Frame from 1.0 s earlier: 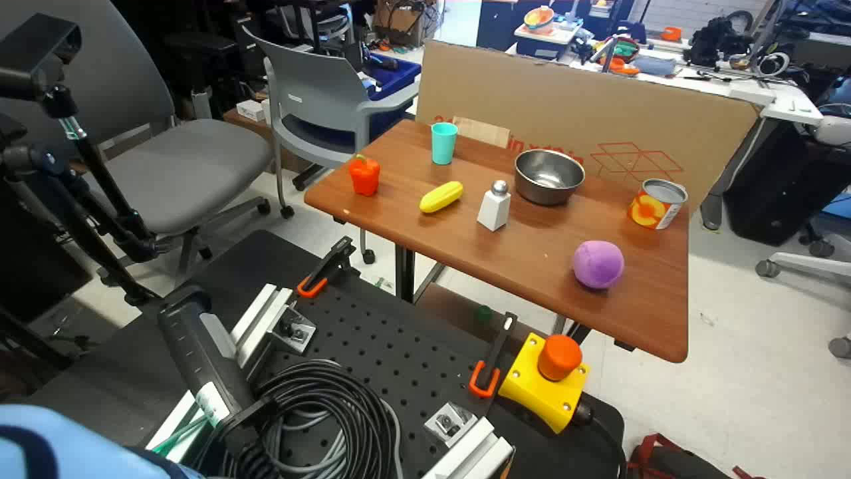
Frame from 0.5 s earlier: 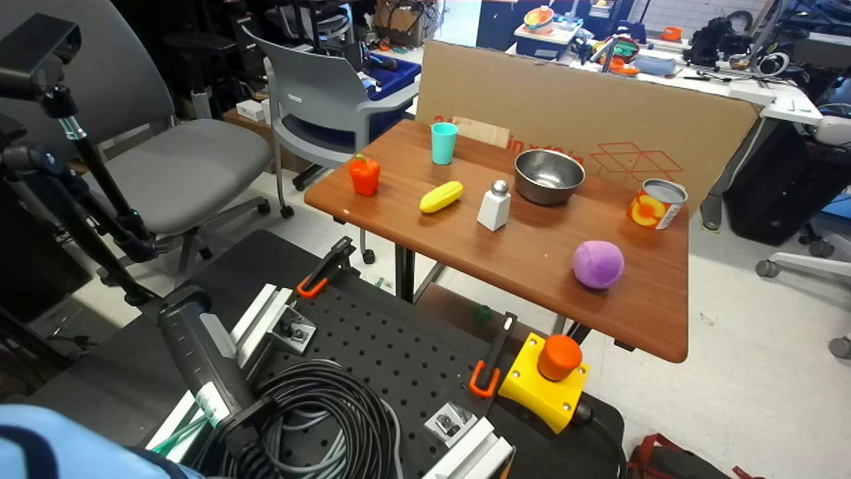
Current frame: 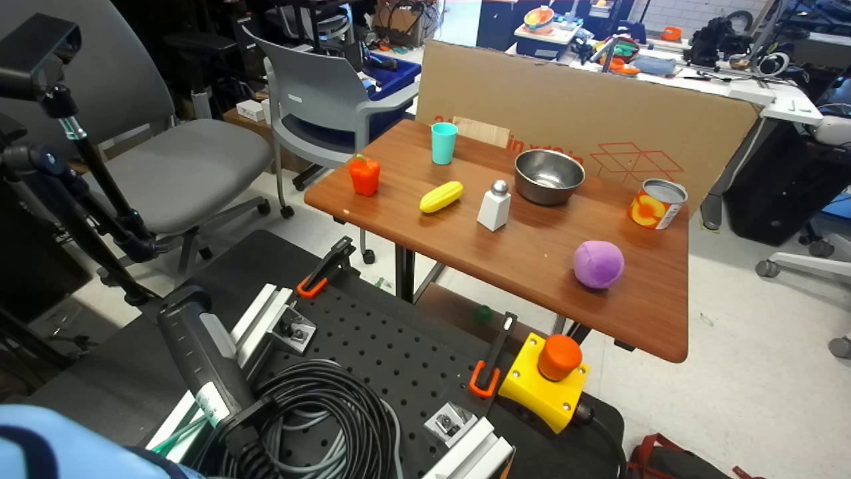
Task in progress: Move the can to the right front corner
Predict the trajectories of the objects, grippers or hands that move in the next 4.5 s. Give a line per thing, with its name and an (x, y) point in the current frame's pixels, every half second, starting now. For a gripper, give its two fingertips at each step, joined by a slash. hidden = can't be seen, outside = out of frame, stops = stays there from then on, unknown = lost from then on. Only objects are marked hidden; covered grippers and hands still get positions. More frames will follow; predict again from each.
orange and yellow labeled can: (657, 204) (657, 204) (657, 204) (657, 204) (657, 204) (657, 204) (657, 204) (658, 207) (671, 252) (676, 284)
black two-finger gripper: outside outside outside (703, 63)/(796, 79) (707, 95)/(796, 111) (696, 140)/(779, 154) (675, 170)/(750, 183) (652, 189)/(726, 203) (654, 244)/(737, 255) (649, 273)/(737, 273)

